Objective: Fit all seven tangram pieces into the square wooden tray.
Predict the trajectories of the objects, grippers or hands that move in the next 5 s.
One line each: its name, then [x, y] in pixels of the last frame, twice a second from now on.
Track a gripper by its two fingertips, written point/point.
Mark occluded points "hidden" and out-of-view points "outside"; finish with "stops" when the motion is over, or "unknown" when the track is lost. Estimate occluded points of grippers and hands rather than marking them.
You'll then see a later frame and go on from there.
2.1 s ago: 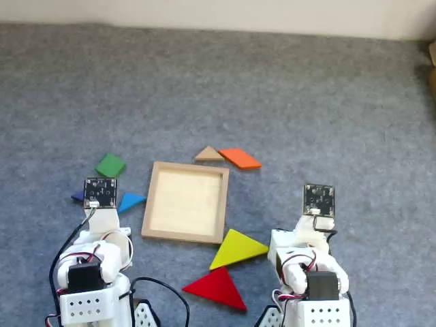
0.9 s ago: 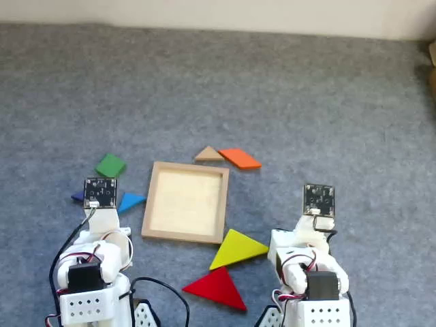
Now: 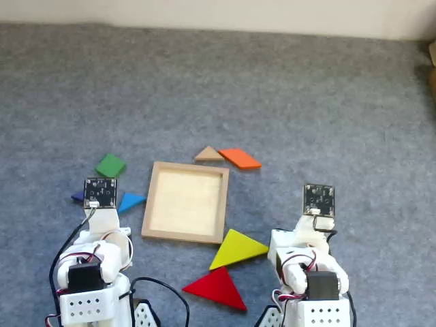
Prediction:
yellow large triangle: [237, 249] [237, 249] [237, 249] [237, 249] [237, 249] [243, 244] [258, 231] [270, 229] [282, 228] stops
right gripper: [290, 236]/[298, 237] [290, 236]/[298, 237] [305, 196]/[313, 200] [287, 207]/[296, 208] [238, 232]/[252, 231] [221, 242]/[239, 237] [239, 230]/[256, 224] [255, 222]/[273, 221] [272, 215]/[290, 219] [272, 214]/[291, 223] [273, 215]/[293, 228]

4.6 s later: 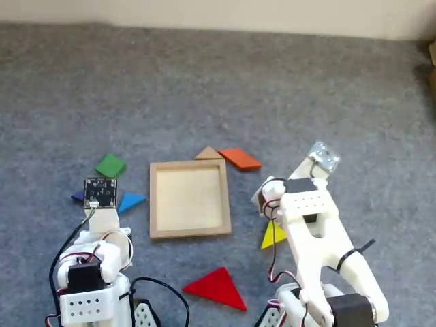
yellow large triangle: [282, 228] [284, 230] [285, 233] [287, 237] [289, 239] [289, 235] [290, 214] [276, 187] [257, 185] stops
right gripper: [272, 213]/[291, 224] [273, 216]/[294, 229] [274, 218]/[296, 233] [275, 221]/[298, 237] [275, 223]/[298, 240] [275, 222]/[299, 237] [275, 208]/[300, 217] [264, 187]/[289, 192] [245, 184]/[271, 186] [244, 180]/[272, 186] [242, 177]/[274, 187]

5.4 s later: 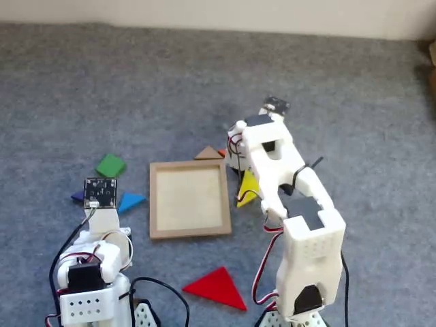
yellow large triangle: [259, 185] [259, 185] [259, 185] [259, 186] [262, 187] [273, 190] [284, 192] [285, 192] [285, 192] stops
orange parallelogram: [240, 159] [240, 158] [241, 155] [243, 151] stops
right gripper: [242, 180]/[278, 189] [243, 177]/[282, 194] [246, 173]/[285, 194] [252, 169]/[289, 191] [245, 181]/[284, 193] [255, 183]/[296, 191] [265, 185]/[308, 190] [266, 182]/[305, 189] [265, 180]/[300, 189] [265, 180]/[299, 189] [264, 179]/[297, 187]

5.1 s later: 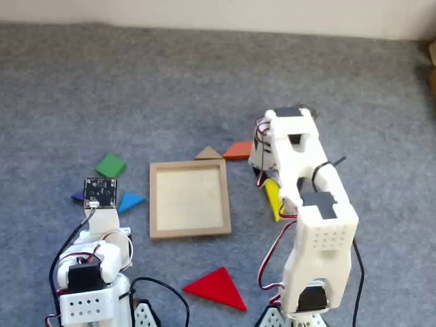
right gripper: [264, 179]/[297, 186] [264, 179]/[297, 185] [261, 181]/[300, 188] [255, 187]/[299, 189] [253, 192]/[298, 190] [253, 189]/[294, 190] [254, 185]/[290, 190] [254, 179]/[288, 183] stops

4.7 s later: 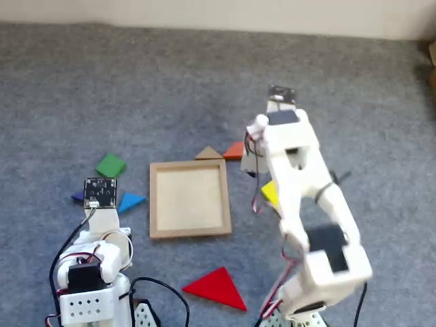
yellow large triangle: [279, 193] [280, 194] [280, 194] [280, 195] [279, 198] [279, 202] [277, 204] [276, 207] [275, 206] [273, 204] [273, 202]
right gripper: [255, 176]/[285, 179] [256, 180]/[287, 183] [258, 184]/[288, 187] [260, 189]/[289, 191] [262, 188]/[290, 190] [265, 187]/[291, 189] [258, 196]/[289, 195] [250, 208]/[286, 202] [249, 210]/[287, 204] [251, 208]/[284, 203] [254, 200]/[281, 196]

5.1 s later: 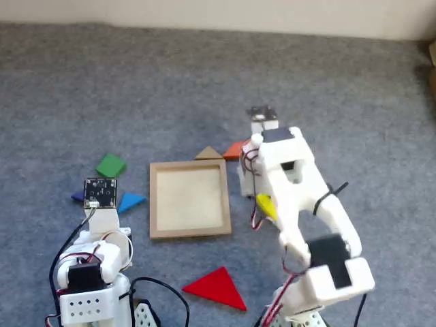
yellow large triangle: [273, 202] [268, 201] [268, 201] [267, 200] [270, 189] [269, 181] [267, 175] [266, 170] [270, 169] [275, 165] [274, 163]
right gripper: [254, 198]/[280, 194] [249, 198]/[276, 193] [249, 217]/[275, 209] [248, 212]/[274, 205] [255, 206]/[271, 202] [253, 194]/[269, 191] [250, 179]/[267, 177] [247, 168]/[266, 166] [252, 171]/[269, 168] [260, 167]/[277, 165] [260, 153]/[278, 152]

